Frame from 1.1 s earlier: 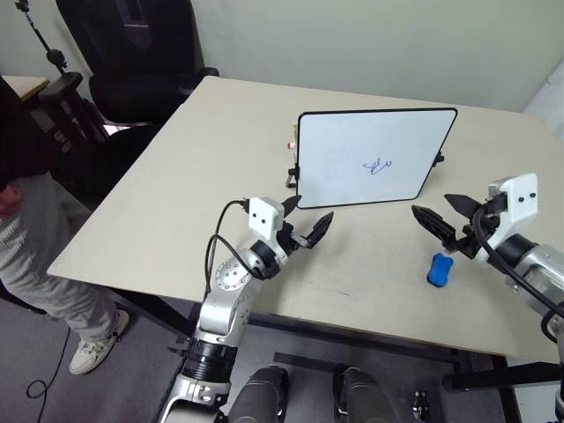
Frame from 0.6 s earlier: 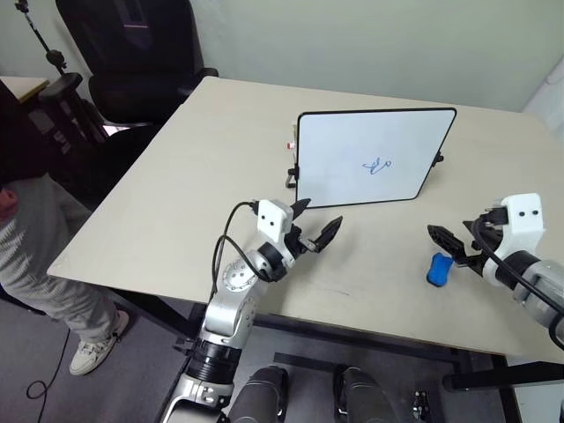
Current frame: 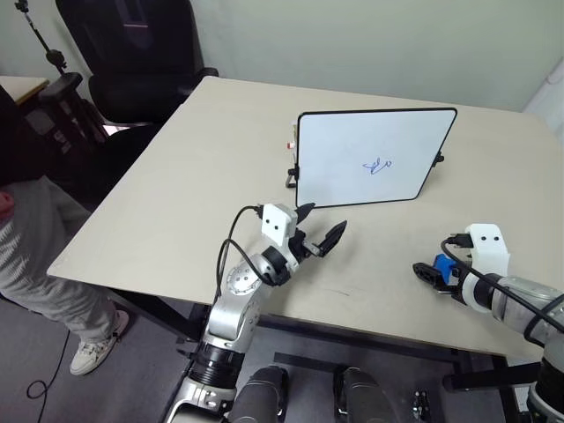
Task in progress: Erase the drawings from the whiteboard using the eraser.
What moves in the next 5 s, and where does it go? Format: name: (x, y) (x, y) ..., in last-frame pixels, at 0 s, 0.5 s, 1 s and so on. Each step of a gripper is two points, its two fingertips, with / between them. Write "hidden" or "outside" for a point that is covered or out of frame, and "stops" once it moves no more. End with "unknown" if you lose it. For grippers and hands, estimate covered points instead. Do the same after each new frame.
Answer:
blue whiteboard eraser: (440, 270) (440, 270) (439, 269) (435, 261) (408, 228) (371, 189) (363, 174) (376, 172) (376, 167) (362, 166) (385, 166)
left gripper: (316, 204)/(347, 220) (312, 202)/(344, 218) (309, 201)/(341, 218) (308, 201)/(340, 218) (309, 200)/(341, 217) (310, 200)/(342, 216) (308, 198)/(340, 216) (306, 197)/(338, 215) (304, 197)/(336, 214) stops
right gripper: (412, 265)/(452, 256) (417, 264)/(456, 259) (417, 269)/(450, 263) (425, 268)/(443, 262) (400, 237)/(418, 230) (363, 198)/(381, 191) (355, 182)/(373, 176) (368, 181)/(385, 175) (367, 177)/(385, 171) (352, 175)/(371, 169) (372, 173)/(393, 169)

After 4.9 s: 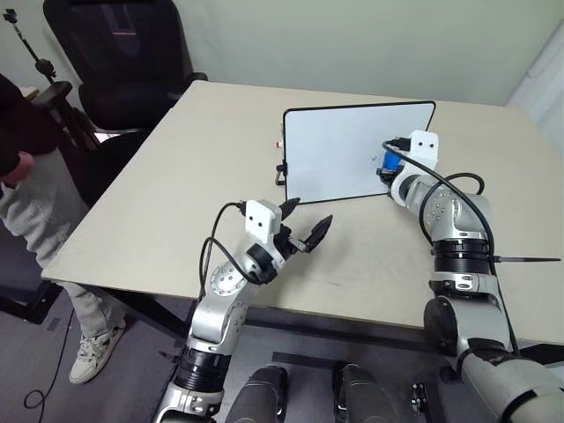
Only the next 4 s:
blue whiteboard eraser: (390, 165) (362, 172) (352, 175) (373, 178) (336, 168) (395, 197) (423, 238) (421, 255) (420, 254)
right gripper: (377, 171)/(398, 167) (350, 179)/(371, 174) (343, 183)/(362, 177) (360, 182)/(382, 179) (326, 178)/(345, 171) (385, 207)/(405, 201) (414, 244)/(433, 238) (408, 240)/(432, 234) (389, 214)/(417, 204)

